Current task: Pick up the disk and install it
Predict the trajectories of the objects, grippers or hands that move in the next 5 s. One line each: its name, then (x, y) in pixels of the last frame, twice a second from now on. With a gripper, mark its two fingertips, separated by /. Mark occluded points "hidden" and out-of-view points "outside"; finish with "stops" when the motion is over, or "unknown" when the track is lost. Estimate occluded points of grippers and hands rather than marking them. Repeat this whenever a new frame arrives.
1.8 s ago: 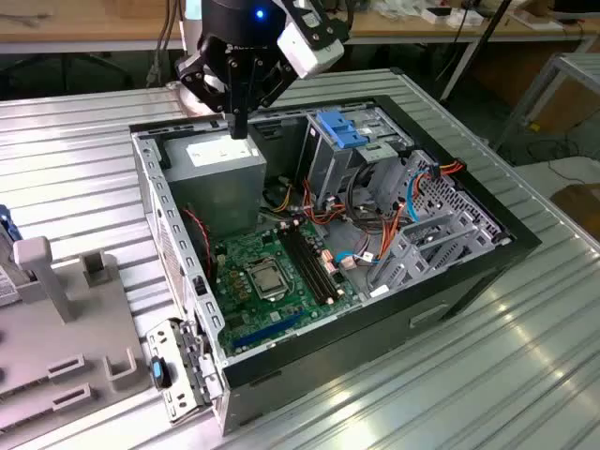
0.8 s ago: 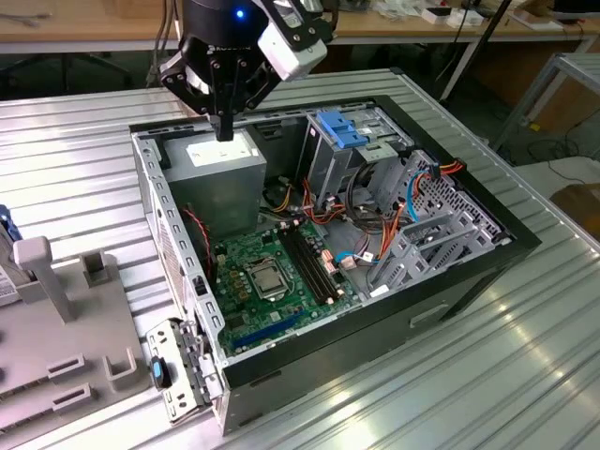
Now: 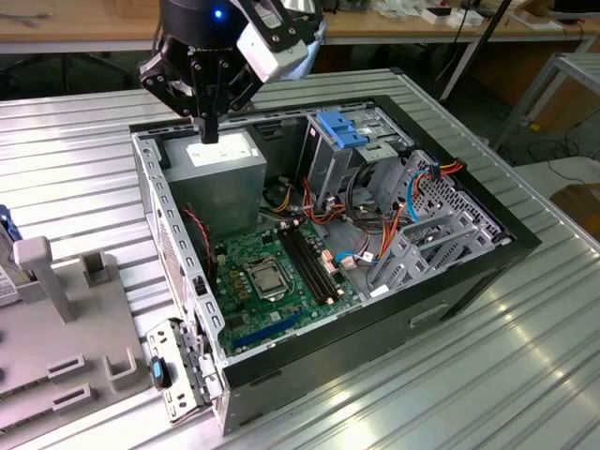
gripper: (210, 140)/(210, 140) (203, 141)/(203, 141) (197, 142)/(197, 142) (191, 143)/(191, 143) (185, 144)/(184, 144) (178, 145)/(177, 145) (170, 147)/(170, 147) (163, 148)/(162, 148) (155, 149)/(155, 149) (139, 152)/(138, 152) (131, 153)/(130, 153)

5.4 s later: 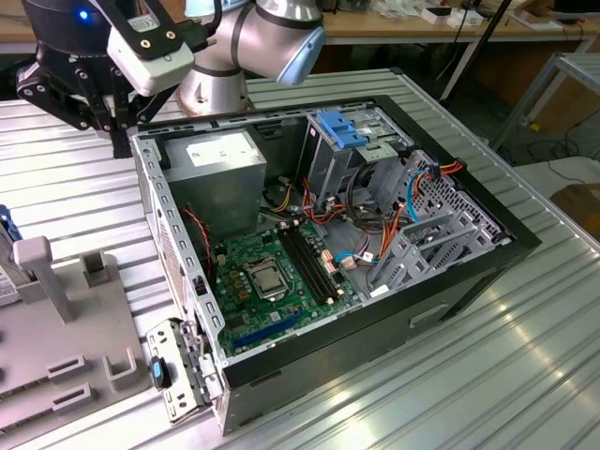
gripper: (122, 155)/(121, 155) (111, 157)/(110, 157) (97, 159)/(96, 159) (84, 161)/(84, 161) (74, 163)/(73, 163) (61, 165)/(61, 165) (47, 168)/(46, 168) (35, 169)/(35, 170) (20, 171)/(19, 171) (0, 172)/outside outside

